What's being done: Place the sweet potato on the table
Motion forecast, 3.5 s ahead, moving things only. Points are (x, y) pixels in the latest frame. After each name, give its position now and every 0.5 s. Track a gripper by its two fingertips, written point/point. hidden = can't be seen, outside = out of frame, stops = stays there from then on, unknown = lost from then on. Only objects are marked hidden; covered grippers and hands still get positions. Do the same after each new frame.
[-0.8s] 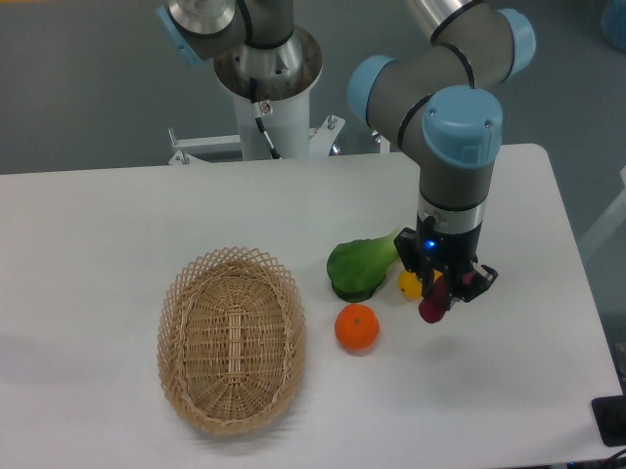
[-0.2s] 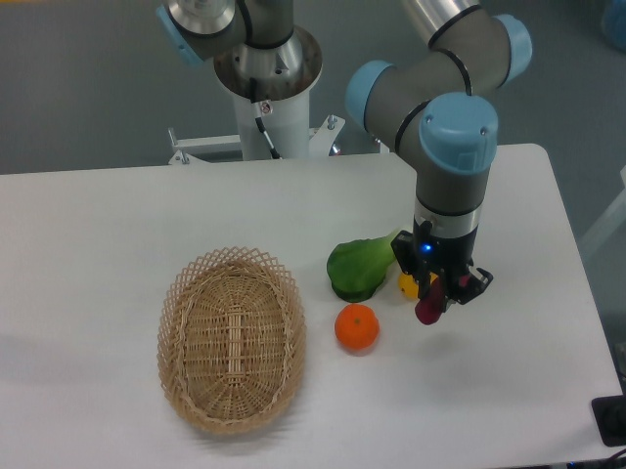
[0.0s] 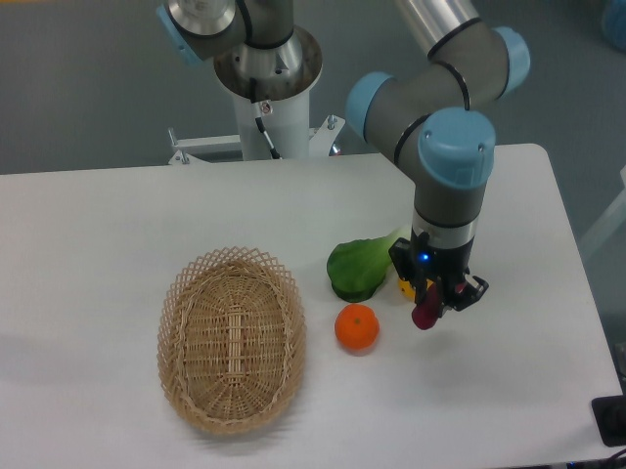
purple sweet potato: (439, 301) (441, 329) (441, 341) stops
gripper: (440, 311)/(422, 301) (440, 339)/(423, 329) (444, 353)/(428, 343) (443, 350)/(424, 339) (469, 357)/(420, 330) (510, 333)/(452, 306) (546, 281)/(489, 250) (576, 241)/(523, 208)

